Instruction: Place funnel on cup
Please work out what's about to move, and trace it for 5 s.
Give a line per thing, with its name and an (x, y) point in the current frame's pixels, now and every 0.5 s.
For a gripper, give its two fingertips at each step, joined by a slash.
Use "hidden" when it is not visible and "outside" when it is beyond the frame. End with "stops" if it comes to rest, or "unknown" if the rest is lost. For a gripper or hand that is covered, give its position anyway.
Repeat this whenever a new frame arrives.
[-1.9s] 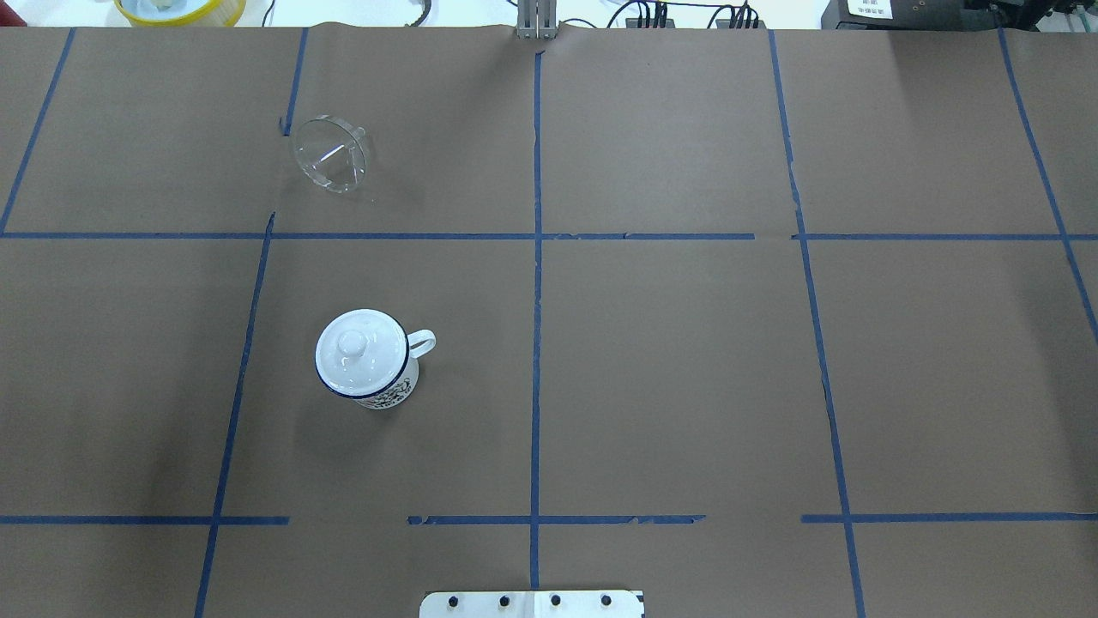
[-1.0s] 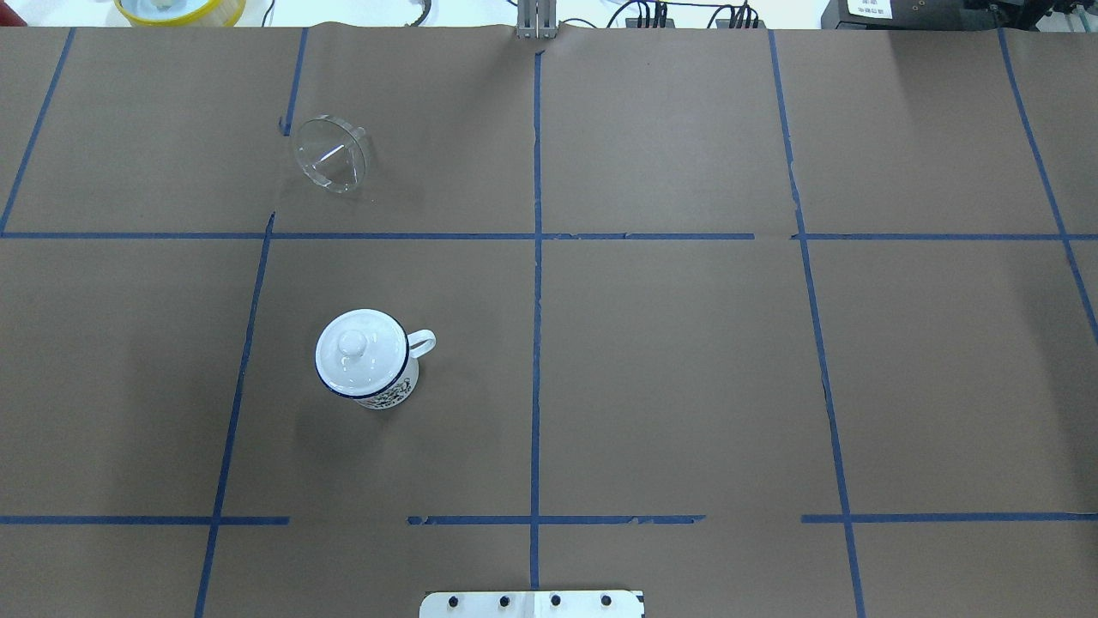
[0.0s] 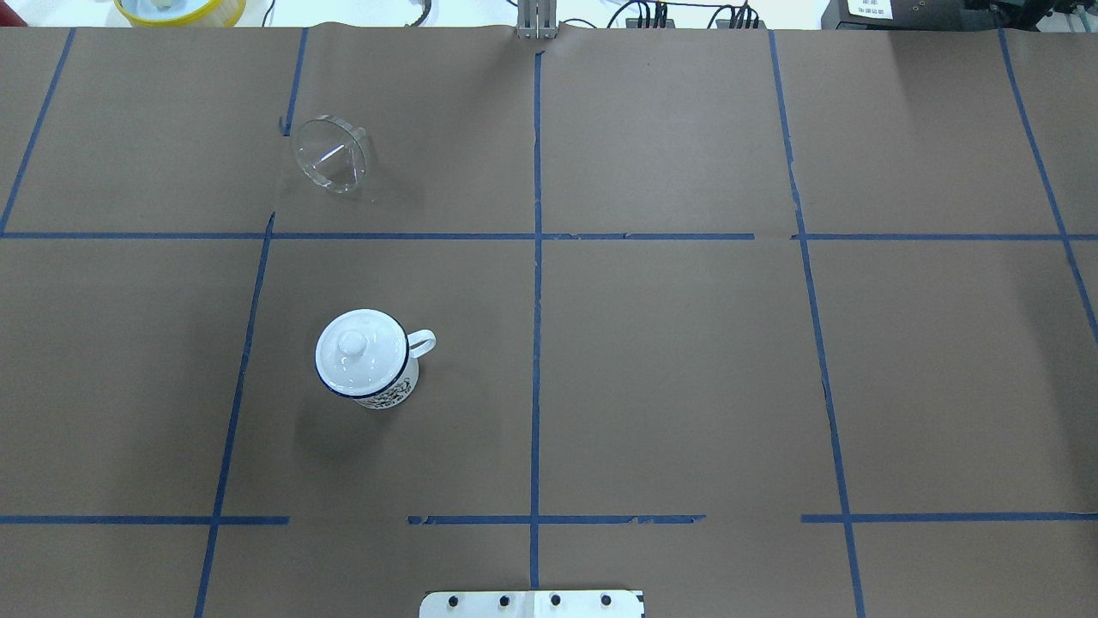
white lid with knob: (360, 352) (360, 352) (360, 352) (360, 352) (360, 352) (360, 352) (367, 349) (348, 337) (243, 353) (253, 373) (269, 394)
robot's left gripper: (7, 159)/(76, 171) (193, 250)/(264, 245) (282, 312)/(357, 302) (308, 342)/(381, 332) (318, 343)/(391, 333) (330, 341)/(393, 332) (344, 340)/(373, 336) (327, 320)/(356, 316) (221, 334)/(255, 333) (221, 364)/(251, 364) (259, 390)/(285, 391)

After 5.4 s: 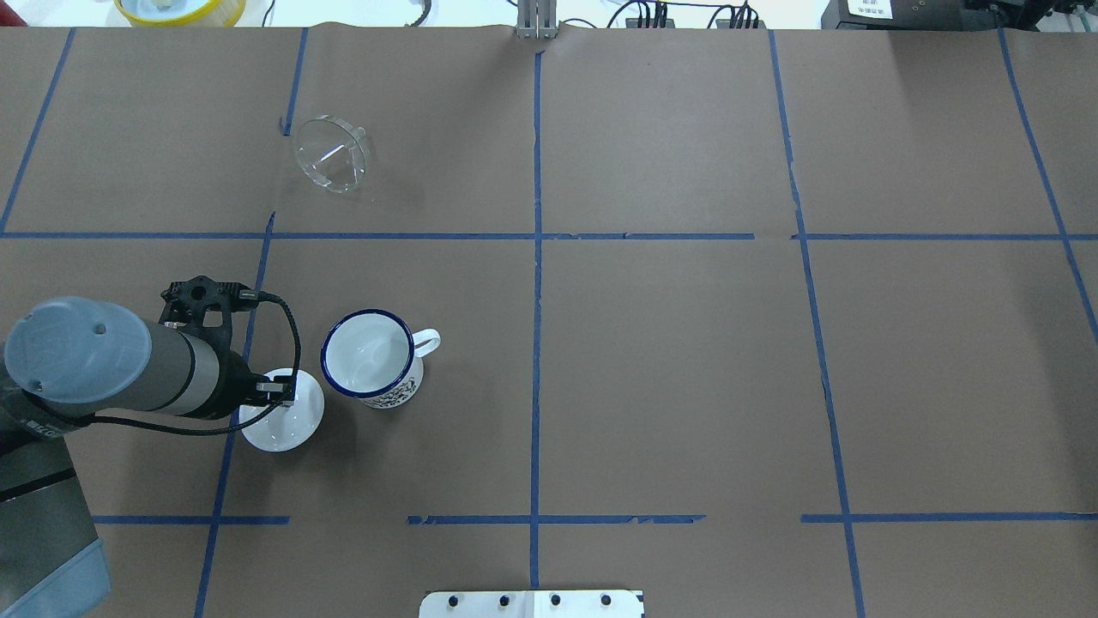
clear glass funnel: (333, 153) (333, 153) (333, 153) (333, 153) (333, 153) (333, 153) (333, 153) (334, 154) (333, 148) (342, 115) (309, 149)
robot's left gripper: (263, 400)/(288, 400) (264, 403)/(290, 404) (257, 401)/(295, 402) (224, 341)/(295, 329) (276, 242)/(326, 191) (329, 193)/(350, 133) (331, 157)/(345, 99) (334, 147)/(344, 102) (341, 108)/(341, 106) (350, 66)/(351, 63) (340, 43)/(341, 39)

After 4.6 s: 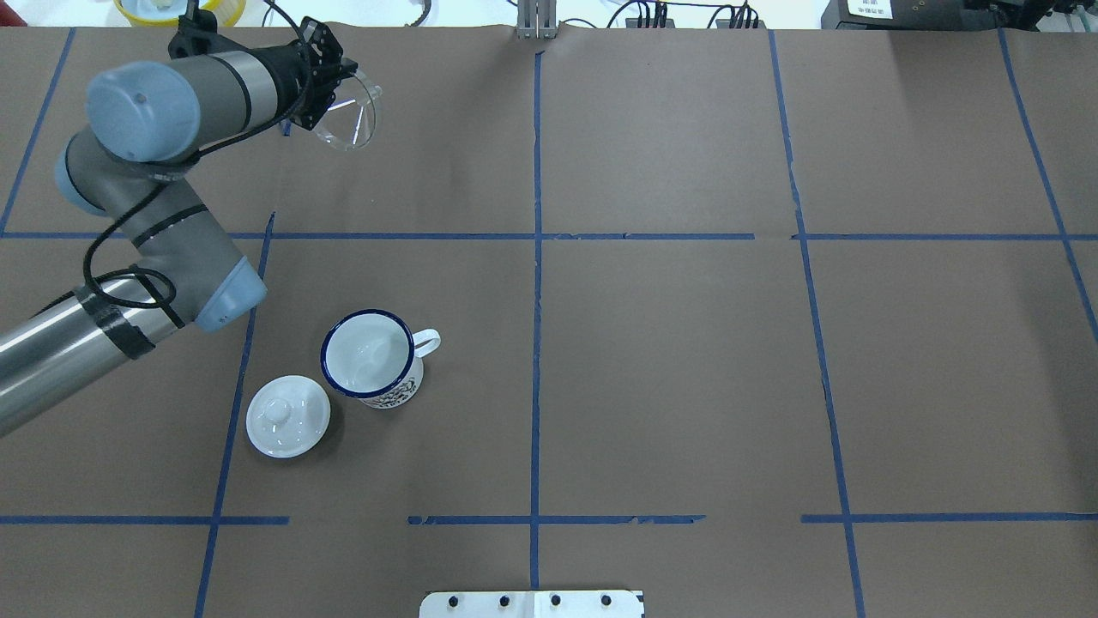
clear glass funnel: (343, 110) (303, 156) (263, 201) (284, 252) (321, 303) (348, 341) (359, 351) stops
robot's left gripper: (350, 58)/(351, 55) (334, 48)/(336, 45) (302, 132)/(304, 129) (332, 234)/(335, 232) (379, 280)/(382, 279) (391, 324)/(394, 322) (400, 331)/(403, 329) (404, 330)/(407, 328) (393, 333)/(416, 324) (335, 314)/(409, 294) (139, 244)/(209, 251)

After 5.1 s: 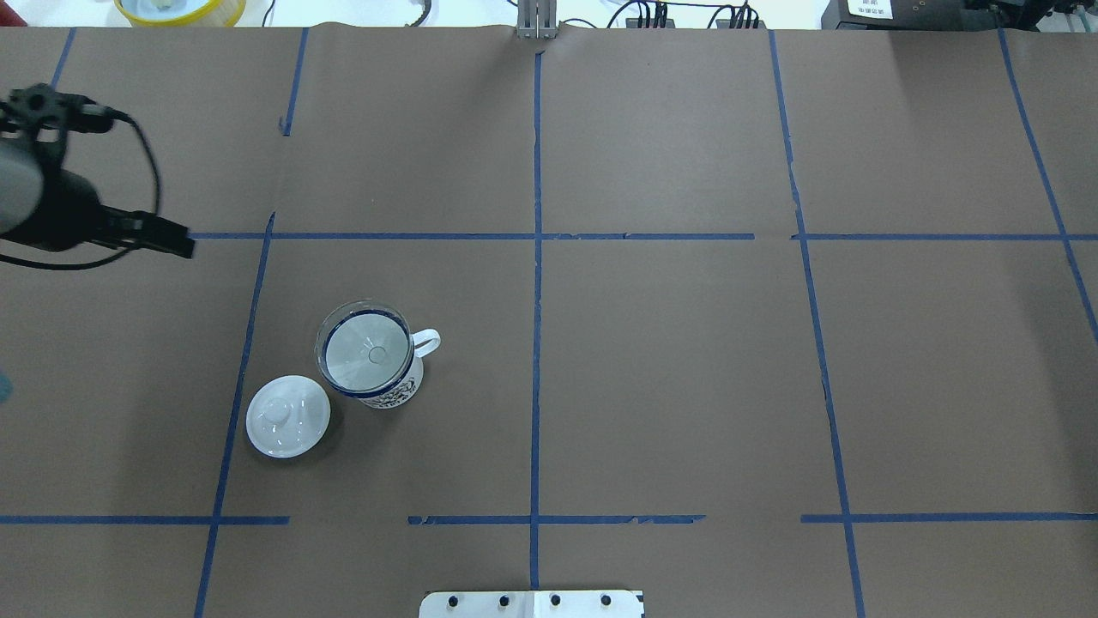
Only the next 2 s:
robot's left gripper: (64, 229)/(133, 244) outside outside outside outside

